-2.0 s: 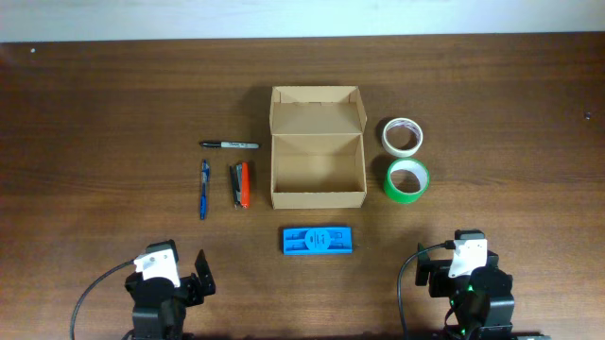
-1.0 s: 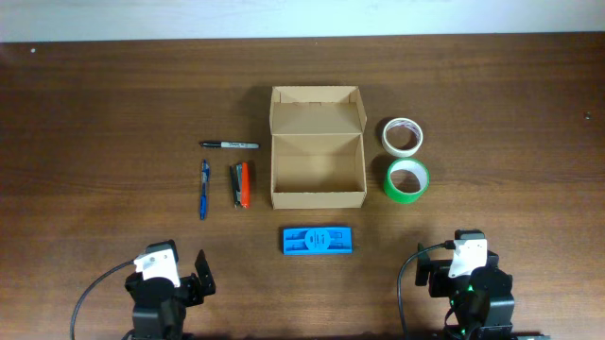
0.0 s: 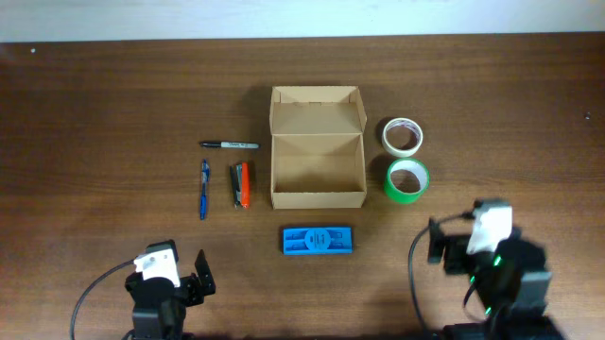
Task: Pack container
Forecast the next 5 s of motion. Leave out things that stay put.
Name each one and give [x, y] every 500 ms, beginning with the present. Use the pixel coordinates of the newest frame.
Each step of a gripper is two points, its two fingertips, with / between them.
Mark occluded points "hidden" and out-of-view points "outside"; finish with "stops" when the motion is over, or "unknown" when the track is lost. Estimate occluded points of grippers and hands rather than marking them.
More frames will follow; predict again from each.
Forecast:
white tape roll: [403, 137] [403, 137] [403, 137] [403, 137] [403, 137] [405, 136] [396, 126] [365, 106] [320, 145] [316, 160] [307, 167]
robot's right gripper: [433, 220]/[485, 217] [425, 132]/[476, 134] [406, 117]/[449, 122] [419, 126]/[459, 134] [410, 137]/[441, 145] [423, 142]/[423, 143] [428, 127]/[428, 127] [378, 106]/[378, 106] [327, 130]/[327, 130] [321, 145]/[321, 145] [311, 153]/[311, 152]

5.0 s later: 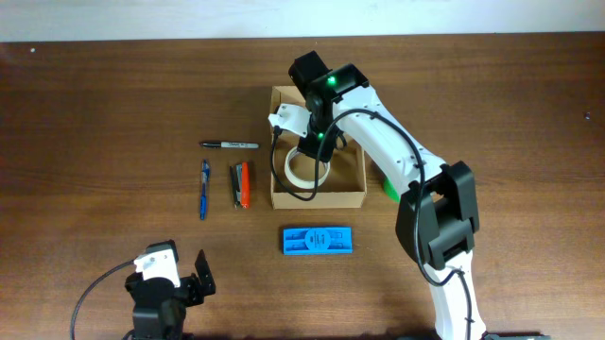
green tape roll: [406, 180] [406, 180] [406, 180] [406, 180] [406, 180] [406, 180] [406, 180] [406, 180] [405, 182] [404, 167] [384, 144]
robot's right gripper: [311, 153]/[311, 152] [304, 146]/[304, 146] [304, 153]/[304, 152] [302, 157]/[305, 147] [301, 159]/[305, 148] [361, 140]/[402, 112] [424, 144]/[470, 142] [400, 185]/[437, 187] [415, 190]/[430, 192] [423, 187]/[424, 187] [384, 119]/[384, 119]

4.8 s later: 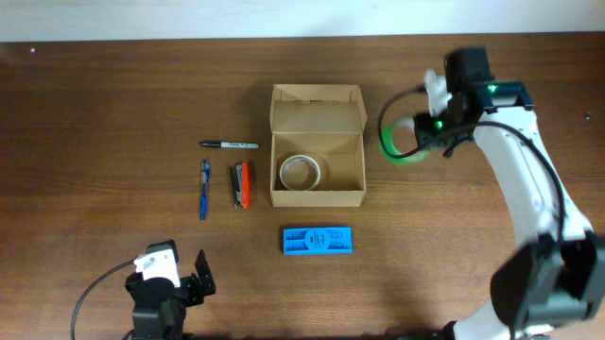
green tape roll: [405, 140] [353, 150] [332, 152] [330, 156] [331, 162] [333, 165] stops
robot's right gripper: [423, 136]/[424, 136] [341, 137]/[341, 137] [329, 132]/[329, 132] [329, 139]/[329, 139] [334, 142]/[334, 142] [334, 150]/[334, 149] [334, 157]/[335, 145] [331, 159]/[332, 142] [335, 196]/[339, 159] [332, 241]/[334, 201] [313, 260]/[312, 223]

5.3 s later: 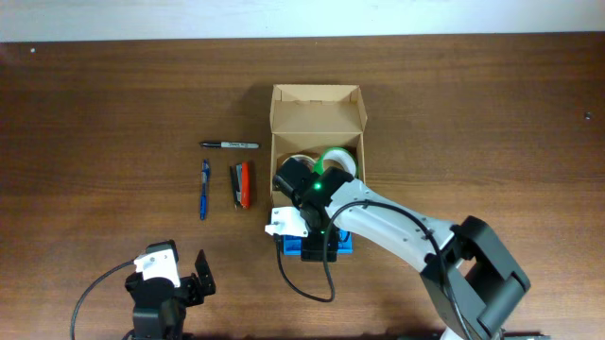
blue plastic eraser: [318, 240] [318, 239] [319, 235] [312, 245] [285, 249] [254, 206] [269, 156] [295, 144] [308, 156] [311, 161] [311, 161]
robot's right gripper: [315, 259]/[315, 223] [315, 253]/[316, 218] [317, 250]/[318, 219] [317, 249]/[318, 230] [285, 271]/[285, 252] [239, 209]/[246, 188] [269, 149]/[284, 133] [288, 149]/[304, 136] [299, 155]/[315, 143] [300, 163]/[319, 148] [299, 164]/[321, 146]

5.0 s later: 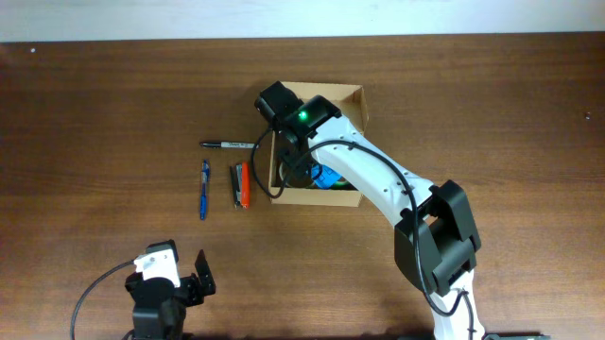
robot's left gripper: [154, 264]/[202, 255] [154, 264]/[202, 255] [154, 264]/[202, 255] [154, 264]/[202, 255] [154, 264]/[202, 255] [154, 264]/[202, 255] [154, 264]/[202, 255] [154, 265]/[202, 255] [175, 211]/[222, 208] [197, 178]/[239, 173] [209, 162]/[251, 159]
robot's right gripper: [299, 164]/[321, 147] [297, 170]/[327, 144] [290, 166]/[324, 136] [305, 153]/[342, 118] [386, 187]/[435, 155] [405, 248]/[455, 223] [413, 248]/[466, 225] stops

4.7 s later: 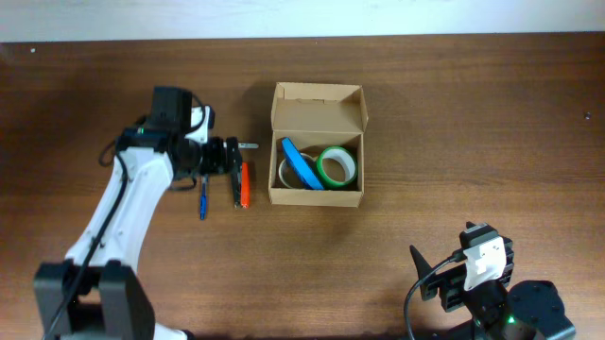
orange and black stapler: [240, 185] [240, 185] [240, 185] [237, 185] [237, 175] [255, 130] [306, 125] [322, 149] [317, 161] [316, 162] hidden
robot's left gripper: [198, 168]/[241, 162] [218, 175]/[260, 174] [218, 191]/[259, 189] [227, 197]/[251, 195] [232, 195]/[243, 193] [245, 141]/[256, 138] [319, 125]/[330, 121] [324, 162]/[333, 156] [315, 174]/[323, 166] [312, 175]/[320, 168] [304, 183]/[324, 164]

